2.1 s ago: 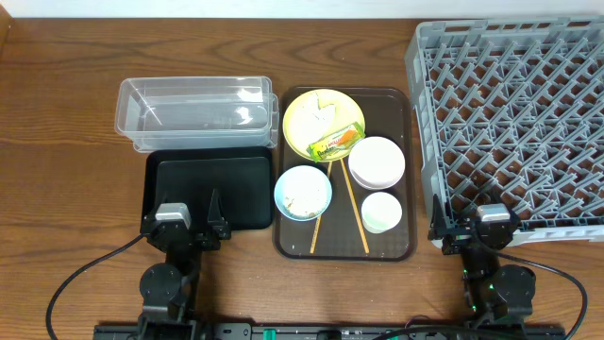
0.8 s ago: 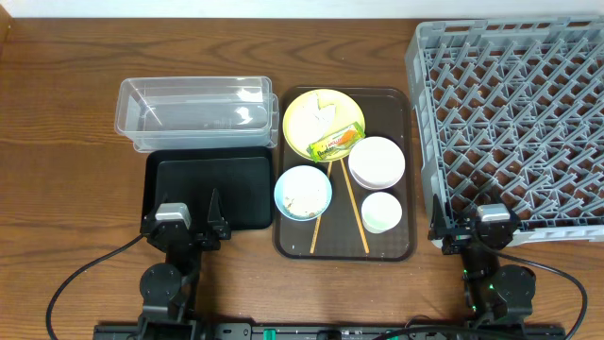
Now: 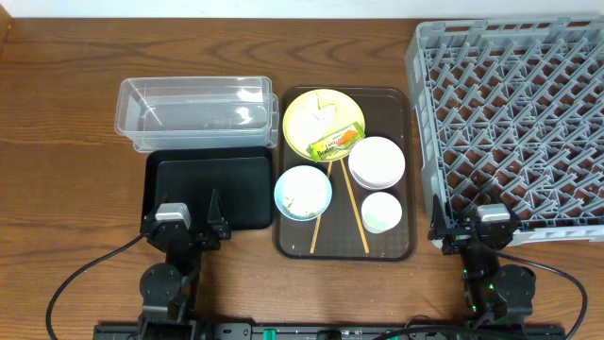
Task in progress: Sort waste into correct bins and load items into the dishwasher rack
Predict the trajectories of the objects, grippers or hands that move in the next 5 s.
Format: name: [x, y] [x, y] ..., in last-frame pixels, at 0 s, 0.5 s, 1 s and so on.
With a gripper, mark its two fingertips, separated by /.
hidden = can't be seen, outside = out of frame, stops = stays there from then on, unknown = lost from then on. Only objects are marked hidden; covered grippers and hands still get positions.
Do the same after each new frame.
robot's left gripper: [167, 193]/[215, 192] [169, 196]/[217, 195] [169, 192]/[217, 192] [189, 189]/[235, 191] [239, 151]/[281, 162] [309, 172]/[339, 190] [313, 185]/[334, 197] [327, 199]/[341, 208] [332, 202]/[334, 203] [328, 198]/[329, 199] [282, 172]/[283, 172]
robot's right gripper: [437, 196]/[488, 191] [437, 196]/[488, 191] [443, 192]/[495, 188] [439, 177]/[490, 173] [435, 178]/[486, 173] stops

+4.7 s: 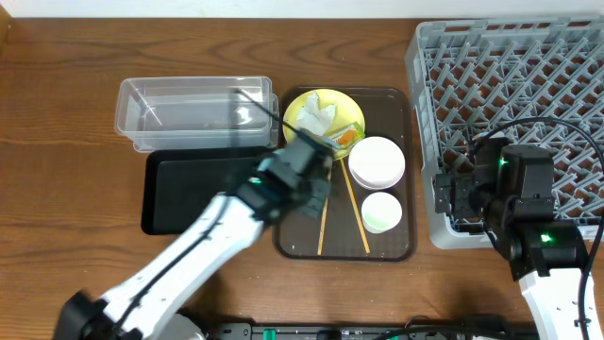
light blue bowl: hidden hidden [242, 181] [232, 184] [231, 185] [243, 181] [278, 178] hidden hidden [302, 191] [302, 191]
robot's left gripper: [314, 185]/[315, 186] [266, 169]/[266, 169] [243, 167]/[243, 167] [226, 163]/[226, 163] [225, 163]/[224, 163] [234, 165]/[234, 164] [305, 182]/[306, 182] [329, 202]/[330, 202] [318, 180]/[335, 191] [313, 117]/[336, 132] [312, 128]/[336, 145]

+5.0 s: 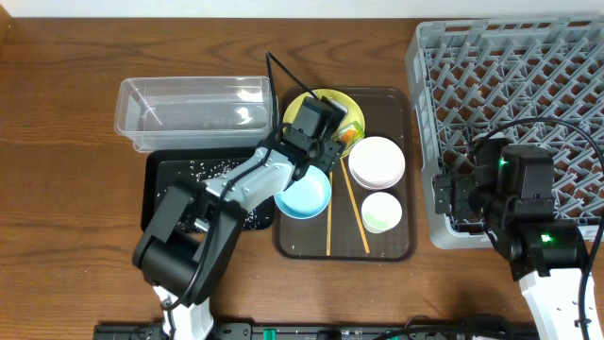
green and orange snack wrapper: [336, 142] [327, 136] [314, 110] [259, 90] [233, 102] [237, 114] [237, 114] [237, 114] [237, 114] [237, 114] hidden
crumpled white tissue: hidden [312, 116] hidden hidden hidden [211, 122] stops
white cup: [381, 212] [381, 212] [381, 212] [381, 212] [381, 212] [381, 212] [381, 212] [378, 214] [375, 217] [346, 162] [345, 128]
robot's left gripper: [313, 128]/[338, 145] [303, 130]/[317, 138] [305, 123]/[307, 124] [234, 92]/[235, 92] [202, 96]/[222, 97] [240, 144]/[277, 155] [310, 163]/[342, 177] [347, 200]/[369, 209] [361, 210]/[364, 211] [334, 167]/[336, 167] [336, 120]/[336, 119]
robot's right gripper: [435, 179]/[485, 174] [435, 180]/[485, 176] [435, 181]/[485, 176] [435, 181]/[485, 176] [435, 181]/[485, 176] [435, 180]/[485, 176] [435, 180]/[485, 176] [435, 180]/[485, 176] [435, 180]/[485, 176] [436, 162]/[487, 160] [382, 168]/[412, 154]

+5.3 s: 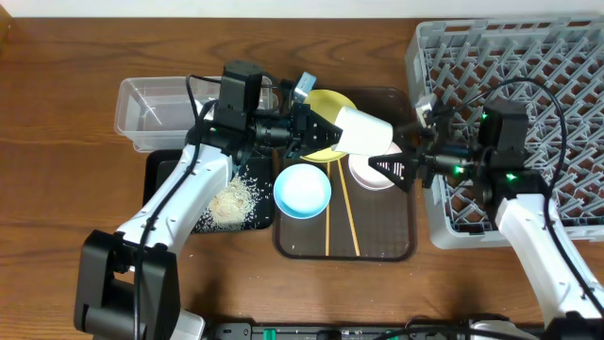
white cup: [363, 132] [370, 140] [371, 139] [394, 136] [451, 133] [520, 158] [521, 183] [518, 185] [519, 185] [519, 184] hidden
pale pink bowl: [377, 162] [377, 162] [377, 162] [377, 162] [377, 162] [377, 162] [377, 162] [377, 162] [377, 162] [377, 162] [383, 145]
robot's left gripper: [346, 137]/[347, 136] [354, 144]/[355, 144] [355, 145]/[355, 144] [314, 159]/[334, 157] [241, 148]/[272, 152] [220, 146]/[253, 148] [220, 146]/[253, 148] [194, 165]/[233, 163] [165, 176]/[203, 163] stops
robot's right gripper: [370, 160]/[384, 133] [372, 164]/[375, 132] [373, 158]/[374, 135] [376, 140]/[387, 127] [447, 139]/[471, 140] [514, 161]/[544, 169] [509, 175]/[539, 184] [497, 153]/[538, 168] [405, 134]/[442, 130] [389, 156]/[410, 155] [400, 164]/[400, 164]

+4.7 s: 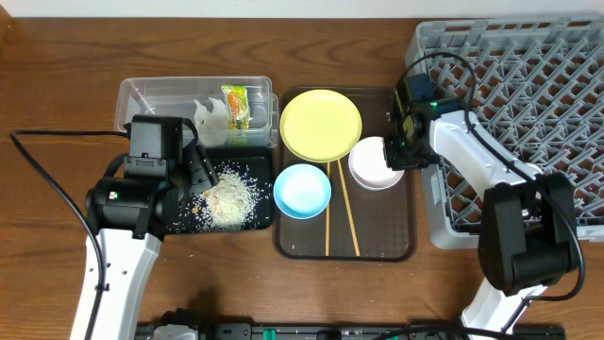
light blue bowl: [302, 191] [302, 191] [302, 191] [302, 191] [302, 191] [302, 191] [302, 191] [303, 188] [311, 174] [318, 160] [443, 47]
pale pink bowl: [377, 162] [386, 134] [411, 86] hidden [489, 32] [473, 43] [454, 58] [444, 72] stops
robot's left gripper: [164, 176]/[203, 164] [164, 176]/[203, 164] [164, 176]/[203, 163] [164, 176]/[203, 164] [164, 176]/[203, 164] [164, 176]/[203, 164] [164, 176]/[203, 164] [163, 178]/[202, 166] [148, 189]/[186, 172] stops
robot's right gripper: [394, 163]/[403, 162] [400, 165]/[400, 165] [451, 78]/[451, 78] [521, 9]/[521, 9] [507, 33]/[507, 33] [490, 48]/[490, 48] [464, 78]/[472, 78] [401, 100]/[431, 95] [320, 178]/[339, 172] [332, 175]/[332, 175] [496, 23]/[496, 23]

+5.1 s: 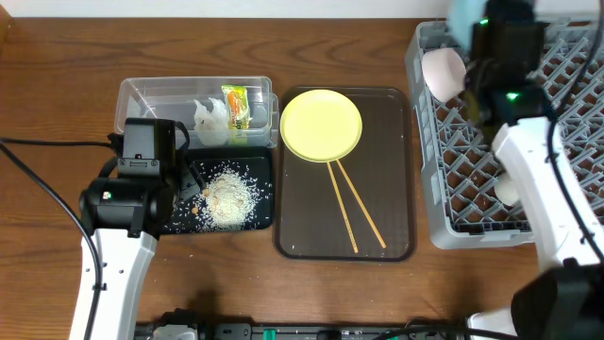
light blue bowl: [474, 19] [547, 11] [530, 42] [511, 59] [490, 71] stops
wooden chopstick: [357, 196] [357, 196] [357, 196] [357, 196] [357, 196] [357, 196] [357, 196] [361, 195] [385, 184] [455, 139] hidden
robot's right gripper: [527, 14]/[527, 14] [563, 17]/[563, 17] [545, 37]/[545, 37] [532, 61]/[536, 60] [482, 88]/[516, 85] [381, 150]/[407, 142] [352, 208]/[368, 200] [369, 212]/[369, 212] [391, 198]/[391, 198] [455, 157]/[455, 157] [443, 165]/[453, 165]

